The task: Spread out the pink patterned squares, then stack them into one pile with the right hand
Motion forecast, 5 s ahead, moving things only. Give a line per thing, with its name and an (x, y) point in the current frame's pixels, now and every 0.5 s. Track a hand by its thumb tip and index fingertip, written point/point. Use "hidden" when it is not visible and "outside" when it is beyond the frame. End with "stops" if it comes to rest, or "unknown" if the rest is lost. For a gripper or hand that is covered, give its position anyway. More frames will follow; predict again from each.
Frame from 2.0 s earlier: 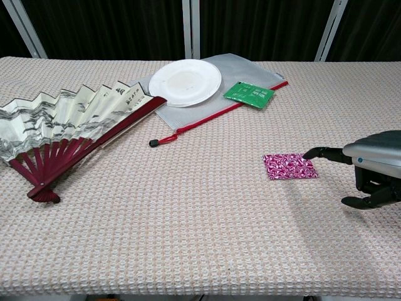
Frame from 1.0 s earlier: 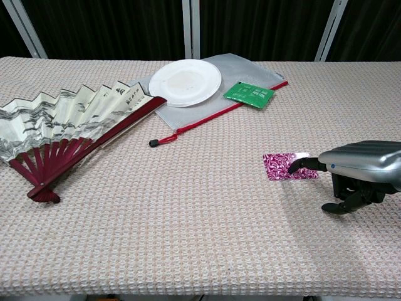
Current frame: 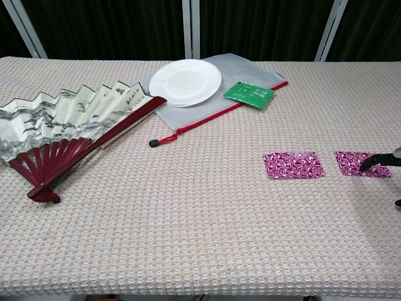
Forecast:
pink patterned square: (297, 165) (297, 165) (297, 166) (303, 175) (320, 194) (323, 198) stops
pink patterned square: (291, 167) (291, 167) (291, 167) (291, 167) (291, 167) (291, 167) (291, 167) (288, 165) (288, 166) (296, 163) (328, 150)
right robot hand: (395, 203)/(361, 170) (346, 192)/(315, 159) (327, 197)/(294, 159) (337, 214)/(299, 174) (366, 239)/(319, 197) (324, 176)/(291, 135) (306, 174)/(280, 125) (293, 181)/(275, 142) (295, 181)/(282, 148) (302, 178)/(294, 149) (336, 163)/(328, 137)

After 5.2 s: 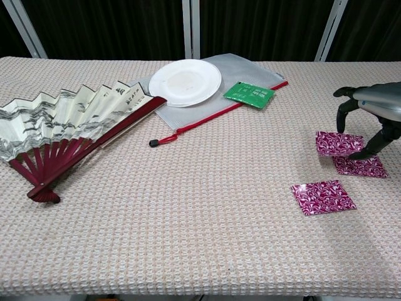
pink patterned square: (323, 198) (323, 198) (323, 198) (323, 198) (323, 198) (323, 198) (322, 197) (326, 190) (338, 162) (367, 158) (358, 157)
pink patterned square: (340, 144) (355, 158) (357, 159) stops
right robot hand: (350, 157)/(341, 132) (362, 171)/(353, 147) (365, 171)/(353, 145) (367, 173)/(349, 143) (343, 210)/(316, 172) (334, 213)/(310, 176) (331, 214)/(308, 180) (333, 206)/(316, 175) (345, 177)/(333, 149) (370, 171)/(361, 147) (362, 170)/(352, 146)

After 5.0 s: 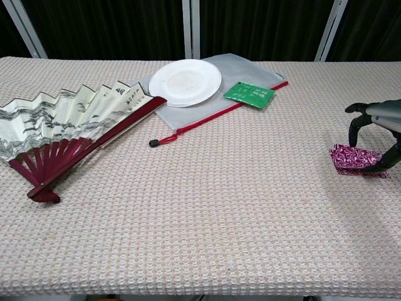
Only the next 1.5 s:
right robot hand: (362, 170)/(352, 146) (359, 172)/(345, 146) (370, 171)/(348, 132) (394, 157)/(365, 90)

